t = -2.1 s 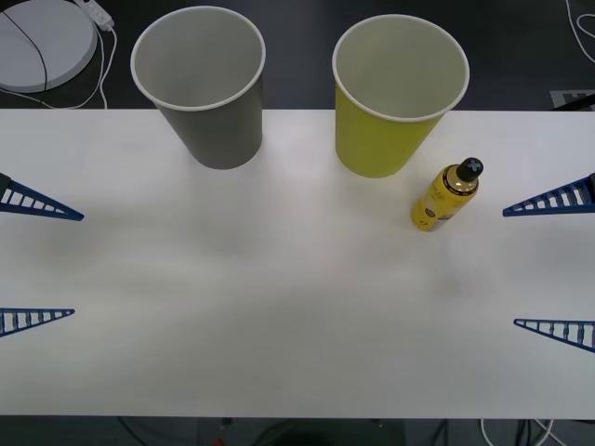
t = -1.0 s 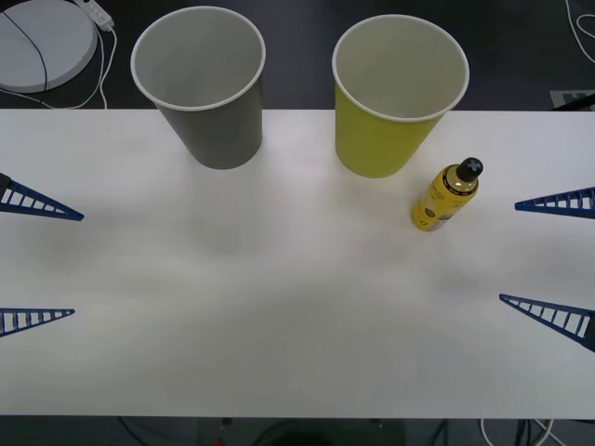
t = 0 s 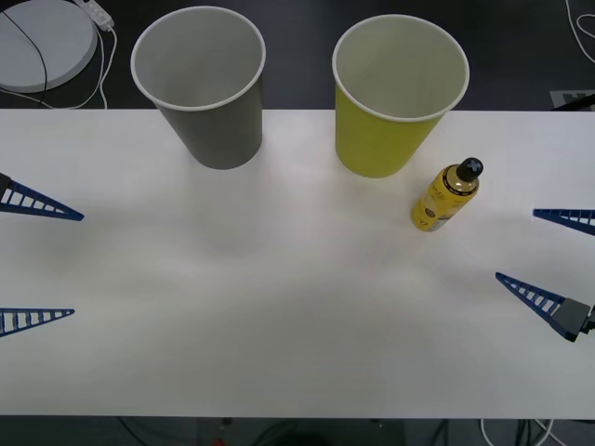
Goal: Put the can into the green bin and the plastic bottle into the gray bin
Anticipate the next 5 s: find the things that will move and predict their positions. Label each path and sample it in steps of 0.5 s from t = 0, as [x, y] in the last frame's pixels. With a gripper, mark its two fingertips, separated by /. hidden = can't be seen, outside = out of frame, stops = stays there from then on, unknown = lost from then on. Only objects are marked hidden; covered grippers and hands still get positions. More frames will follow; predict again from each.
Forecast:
robot's right gripper: [500, 276]/[535, 216] [499, 271]/[538, 222] [474, 256]/[513, 215] [466, 236]/[509, 198] [446, 223]/[491, 190] [438, 215]/[482, 183] [429, 205]/[472, 174] [424, 200]/[466, 169] [422, 199]/[464, 168] [431, 190]/[451, 175] [435, 184]/[444, 177]

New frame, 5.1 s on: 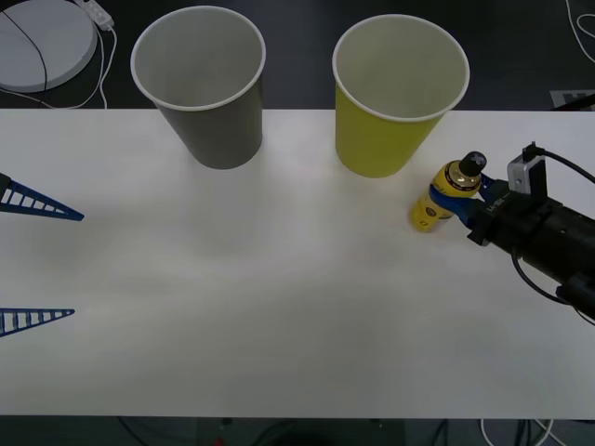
yellow plastic bottle with black cap: [447, 194] [465, 193] [482, 191] [508, 174] [527, 177] [519, 177] [503, 175] [476, 170] [452, 151] [419, 117] [367, 78]
robot's right gripper: [435, 183]/[444, 177] [450, 184]/[459, 177] [469, 182]/[478, 174] [494, 163]/[504, 154] [510, 168]/[520, 156] [502, 168]/[511, 154] [485, 167]/[493, 153] [455, 160]/[464, 145] [415, 147]/[424, 132] [388, 105]/[396, 90] [336, 65]/[344, 52]

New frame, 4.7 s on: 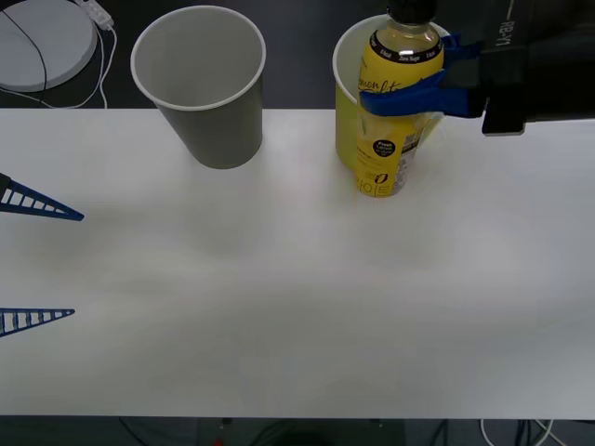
yellow plastic bottle with black cap: [397, 98] [341, 59] [301, 37] [261, 16] [227, 0] [213, 0] [204, 0] [198, 2] [194, 11] [199, 43] [203, 75]
robot's right gripper: [365, 86]/[372, 72] [310, 47]/[318, 34] [259, 8]/outside outside outside outside outside outside outside outside outside

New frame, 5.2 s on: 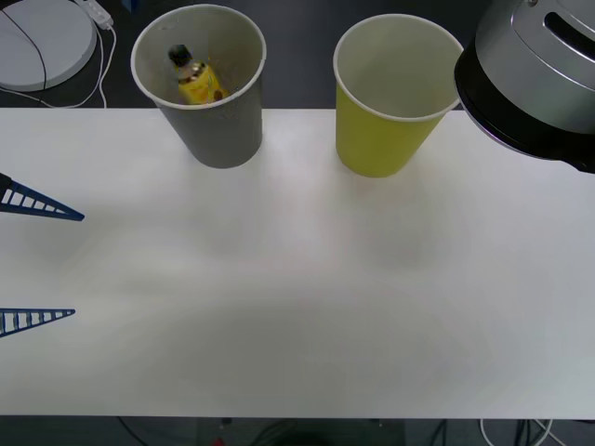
robot's right gripper: [130, 5]/outside [128, 6]/outside [134, 4]/outside [162, 7]/outside [200, 18]/outside [255, 40]/outside [319, 76]/[339, 9] [380, 133]/[392, 56] [426, 205]/[433, 115] [454, 264]/[450, 170] [474, 330]/[461, 233]

